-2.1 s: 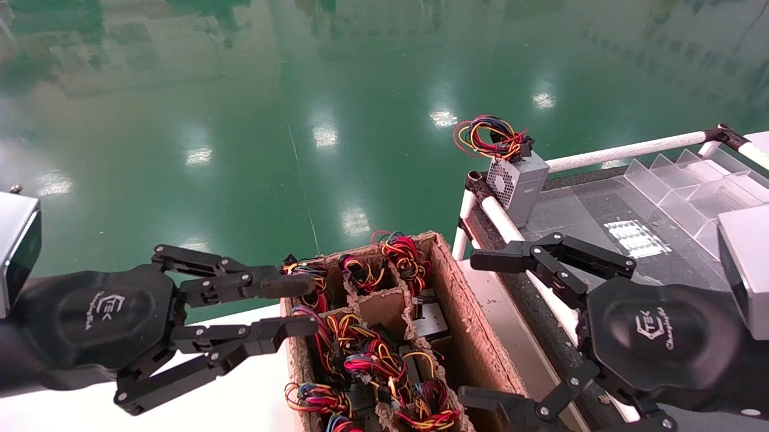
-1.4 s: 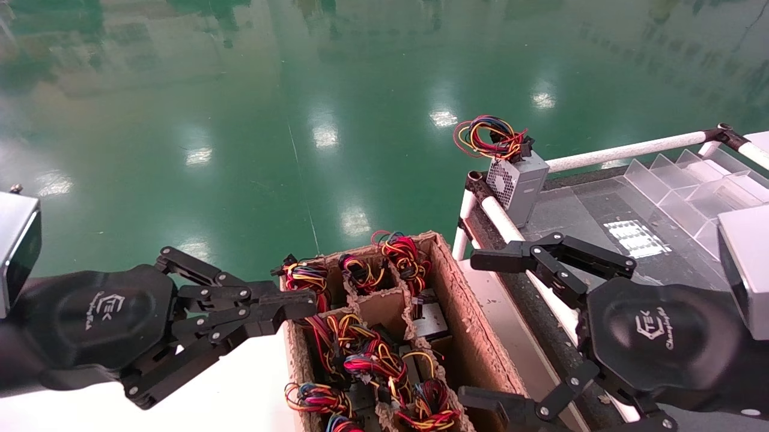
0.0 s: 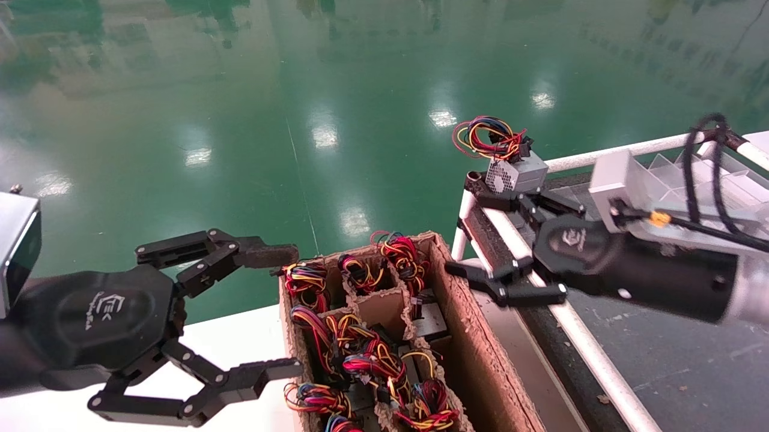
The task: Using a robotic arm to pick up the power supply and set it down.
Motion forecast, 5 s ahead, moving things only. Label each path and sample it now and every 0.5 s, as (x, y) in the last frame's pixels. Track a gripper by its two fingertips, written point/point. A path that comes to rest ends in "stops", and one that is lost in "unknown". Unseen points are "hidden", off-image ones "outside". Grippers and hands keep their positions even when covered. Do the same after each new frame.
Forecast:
gray power supply with colored cables: (422, 305) (422, 305) (422, 305) (422, 305) (422, 305) (422, 305) (430, 253) (439, 202) (451, 79) (609, 42) (676, 132)
robot's left gripper: (302, 357)/(303, 261) (291, 375)/(294, 250) stops
robot's right gripper: (442, 266)/(466, 218) (411, 253)/(437, 220) (396, 255)/(422, 224) (390, 261)/(412, 233) (393, 265)/(405, 248) (401, 256)/(406, 251) (416, 214)/(418, 211) (443, 94)/(446, 90) outside outside outside

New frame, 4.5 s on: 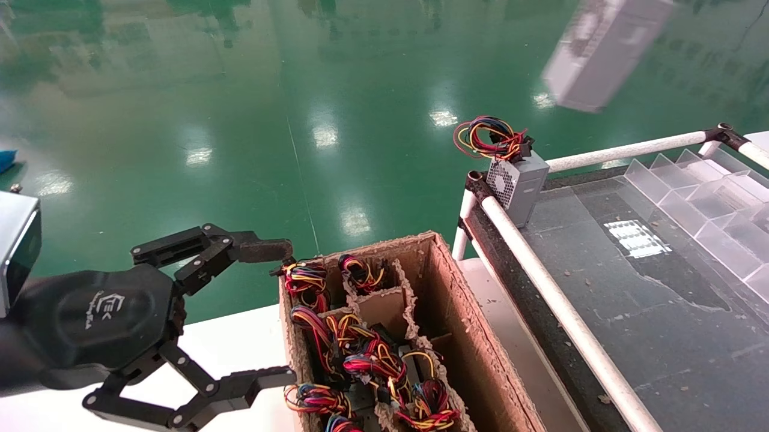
gray power supply with colored cables: (609, 42) (676, 132) (637, 155) (600, 163) (573, 173) (561, 171) (552, 171) stops
robot's right gripper: outside outside (678, 54)/(684, 50) (634, 69)/(639, 65) (602, 86)/(605, 83) (576, 85)/(580, 82) (553, 82)/(557, 79) (537, 84)/(540, 81) (540, 88)/(544, 84) (543, 95)/(556, 84) (553, 65)/(584, 46)

